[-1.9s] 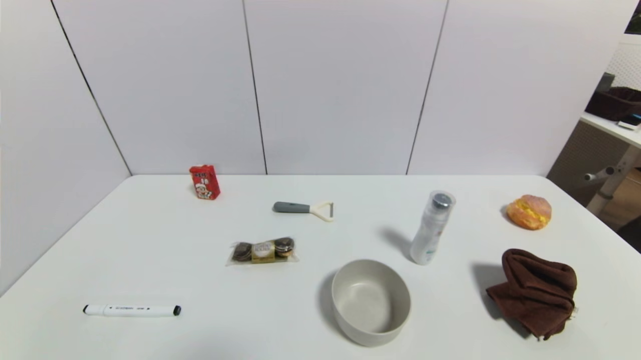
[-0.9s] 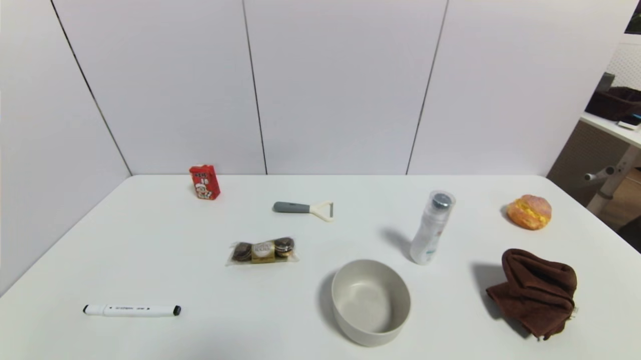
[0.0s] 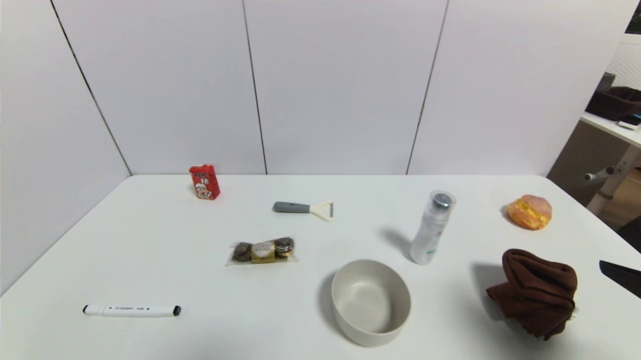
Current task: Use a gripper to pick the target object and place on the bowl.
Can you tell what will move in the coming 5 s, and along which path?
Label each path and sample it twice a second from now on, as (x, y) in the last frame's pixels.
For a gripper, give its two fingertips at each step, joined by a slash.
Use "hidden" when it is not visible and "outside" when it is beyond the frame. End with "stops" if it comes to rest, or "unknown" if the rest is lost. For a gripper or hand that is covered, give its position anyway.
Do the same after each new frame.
robot's right gripper: (599, 270)/outside (575, 270)/(618, 237) (542, 299)/(565, 259) (522, 289)/(545, 254) (521, 274)/(545, 241) (521, 313)/(543, 278) (521, 327)/(542, 288) (534, 326)/(555, 282) (534, 328)/(554, 283) (542, 318)/(552, 297) (545, 305)/(552, 290)

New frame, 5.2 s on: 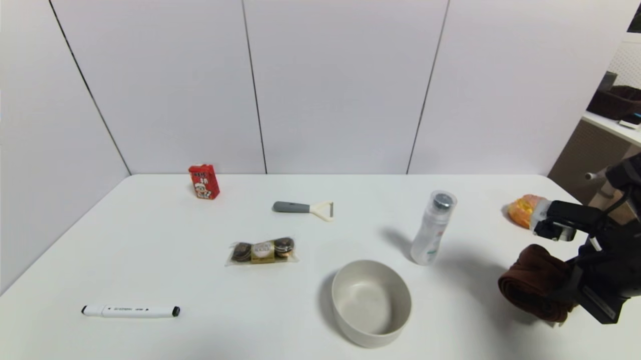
brown cloth: (538, 284) (518, 265) (483, 262) (419, 249) (382, 274) (374, 289) (373, 292) stops
robot's right gripper: (543, 295)/(550, 280) (523, 277)/(527, 258) (486, 279)/(482, 253) (424, 262)/(421, 239) (384, 287)/(381, 264) (379, 301)/(376, 280) (377, 304)/(375, 284) (376, 313)/(372, 275) (381, 316)/(374, 261) (412, 297)/(404, 227) (525, 247)/(525, 166)

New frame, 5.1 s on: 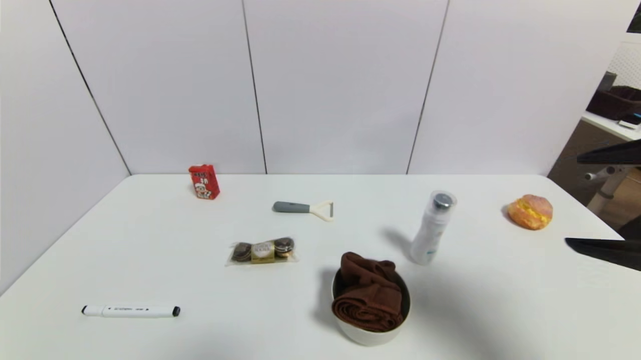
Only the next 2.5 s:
robot's right gripper: (572, 243)/(583, 164) (637, 312)/outside outside outside outside outside

